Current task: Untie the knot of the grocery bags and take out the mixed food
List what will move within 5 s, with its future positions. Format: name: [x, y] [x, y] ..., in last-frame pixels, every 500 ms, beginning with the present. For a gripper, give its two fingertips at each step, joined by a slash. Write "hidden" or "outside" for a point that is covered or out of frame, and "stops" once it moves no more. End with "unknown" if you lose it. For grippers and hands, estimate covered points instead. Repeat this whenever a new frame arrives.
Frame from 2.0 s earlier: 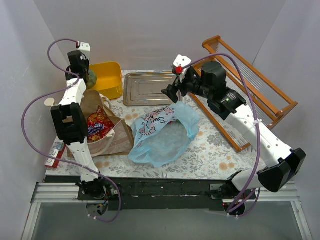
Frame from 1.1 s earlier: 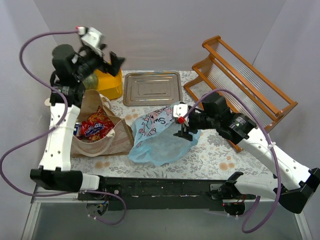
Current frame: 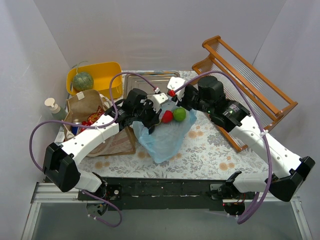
light blue plastic bag: [164, 132] [162, 131] [160, 130] [159, 127] [157, 124] [157, 124] [157, 127] [161, 131] [161, 137] [160, 144] [160, 143]
dark brown fruit: [151, 128] hidden hidden hidden hidden hidden [161, 115] [160, 75] [162, 71] [164, 80] [167, 83]
robot's left gripper: [159, 122]/[160, 122] [160, 119]/[160, 120] [151, 122]/[152, 123] [134, 123]/[143, 129] [132, 123]/[141, 129] [131, 123]/[140, 129] [131, 124]/[140, 129] [140, 140]/[142, 142] [137, 153]/[137, 154] [134, 159]/[135, 160] [136, 156]/[137, 157]
robot's right gripper: [172, 97]/[174, 94] [164, 128]/[163, 125] [165, 130]/[165, 128] [157, 127]/[163, 118] [148, 128]/[156, 117] [148, 129]/[153, 122] [159, 120]/[162, 110] [161, 75]/[166, 64] [157, 79]/[163, 74] [161, 82]/[167, 78] [163, 86]/[170, 82]

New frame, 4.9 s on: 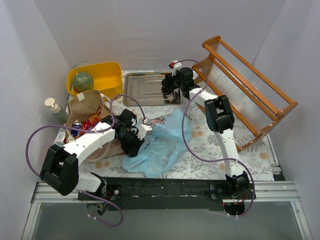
light blue plastic bag: [160, 143] [161, 143] [166, 134] [175, 127] [173, 129] [167, 125] [164, 121] [165, 123] [166, 125] [167, 128] [167, 131]
red fruit: hidden hidden hidden hidden hidden [167, 120] [167, 116] hidden [167, 115] [144, 91] [125, 76]
yellow-orange fruit: hidden hidden hidden hidden [164, 119] [163, 126] [163, 126] [164, 129] [168, 128] stops
robot's left gripper: [136, 157]/[136, 158] [137, 155]/[138, 156] [146, 142]/[146, 142] [159, 129]/[159, 129] [153, 128]/[153, 129] [150, 138]/[150, 138] [150, 138]/[151, 138] [149, 138]/[149, 139] [147, 134]/[149, 136] [131, 123]/[141, 136] [111, 113]/[126, 125]
robot's right gripper: [163, 84]/[169, 81] [162, 92]/[172, 87] [171, 74]/[179, 68] [166, 137]/[167, 136] [179, 152]/[179, 149] [171, 124]/[174, 116] [161, 118]/[169, 107] [166, 122]/[171, 116] [164, 117]/[167, 108] [145, 60]/[150, 50] [117, 82]/[123, 74]

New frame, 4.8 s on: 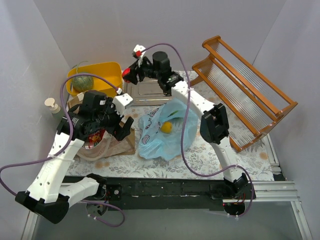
red fruit: [127, 74] [120, 79] [117, 81] [127, 78] [139, 80] [140, 87] [138, 86] [126, 69] [118, 70] [112, 79] [106, 83]
robot's left gripper: [117, 119]/[130, 132] [89, 105]/[109, 116] [83, 108]/[104, 118] [91, 106]/[112, 114] [121, 89]/[137, 93] [133, 89]/[140, 88] [135, 91]/[140, 90] [128, 79]/[134, 79] [106, 72]/[114, 70] [100, 67]/[115, 64] [98, 70]/[115, 72]
robot's right gripper: [123, 76]/[128, 68] [110, 82]/[115, 74] [113, 82]/[119, 75] [120, 81]/[126, 74] [133, 86]/[137, 74] [136, 94]/[138, 81] [132, 92]/[135, 80] [138, 96]/[144, 77] [170, 120]/[173, 110] [172, 143]/[173, 139] [164, 134]/[169, 125]

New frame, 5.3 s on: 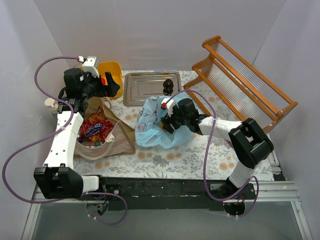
yellow-orange fruit: [165, 126] [165, 126] [173, 127] [159, 105] [147, 105] hidden hidden hidden hidden hidden hidden
robot's left gripper: [104, 84]/[119, 86] [104, 85]/[120, 87] [118, 90]/[129, 93] [138, 97]/[142, 99] [147, 99]/[150, 101] [148, 95]/[150, 96] [115, 60]/[123, 62] [105, 73]/[120, 74] [134, 71]/[145, 76] [153, 108]/[162, 117] [166, 104]/[166, 104]
robot's right gripper: [163, 127]/[169, 118] [163, 131]/[167, 123] [171, 133]/[172, 121] [159, 113]/[159, 100] [146, 109]/[146, 96] [146, 110]/[147, 90] [162, 118]/[168, 99] [171, 137]/[173, 121] [174, 135]/[177, 126] [172, 130]/[176, 122] [186, 127]/[193, 119]

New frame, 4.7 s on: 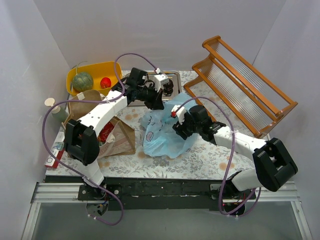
bright green fruit: hidden hidden [165, 133] [168, 132] [171, 134] [174, 129] [175, 118] [171, 109] [164, 112] [149, 86] [130, 76]
robot's left gripper: [163, 108]/[164, 108] [162, 112]/[162, 113] [152, 118]/[152, 118] [150, 123]/[151, 123] [150, 124]/[151, 124] [150, 126]/[150, 126] [150, 105]/[160, 115] [163, 107]/[169, 115] [165, 108]/[170, 114] [162, 99]/[167, 106] [109, 66]/[120, 68]
robot's right gripper: [177, 132]/[182, 123] [182, 128]/[189, 119] [168, 122]/[176, 112] [158, 136]/[166, 125] [164, 134]/[172, 122] [171, 137]/[176, 126] [174, 122]/[178, 108] [168, 116]/[170, 101] [161, 118]/[163, 102] [165, 114]/[170, 96] [179, 119]/[188, 103]

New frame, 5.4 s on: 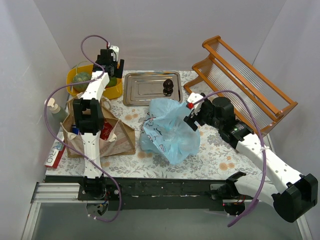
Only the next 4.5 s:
light blue plastic bag: [170, 131] [170, 131] [170, 131] [170, 131] [174, 129] [182, 125] [185, 122] [188, 118] [189, 116] [189, 114]
brown tote bag: [100, 128] [100, 128] [100, 128] [102, 130] [111, 133] [124, 134] [128, 132] [131, 131] [133, 135] [134, 140]
red snack packet: [97, 127] [97, 127] [97, 127] [98, 129] [107, 130] [122, 129] [127, 130] [131, 130] [134, 132] [136, 134]
blue and silver can: [76, 128] hidden [76, 128] hidden [87, 138] [101, 132] [105, 131] [110, 129] [111, 133] [111, 139]
clear bottle with green label: hidden [94, 145] [94, 145] [94, 147] [101, 149] [114, 146] [122, 147] [130, 149] [136, 151] [140, 154]
robot's left gripper: [102, 72]/[117, 74] [93, 59]/[112, 62] [96, 91]/[115, 96] [113, 119]/[121, 121] [136, 129]/[137, 129] [161, 118]/[163, 119] [133, 95]/[147, 101] [112, 101]/[124, 106] [120, 116]/[120, 116] [114, 117]/[115, 117]
robot's right gripper: [184, 119]/[194, 104] [185, 123]/[195, 109] [184, 123]/[194, 111] [181, 125]/[190, 113] [179, 115]/[189, 103] [182, 99]/[194, 84] [172, 96]/[180, 80] [138, 129]/[138, 117] [148, 136]/[146, 123] [131, 144]/[128, 133]

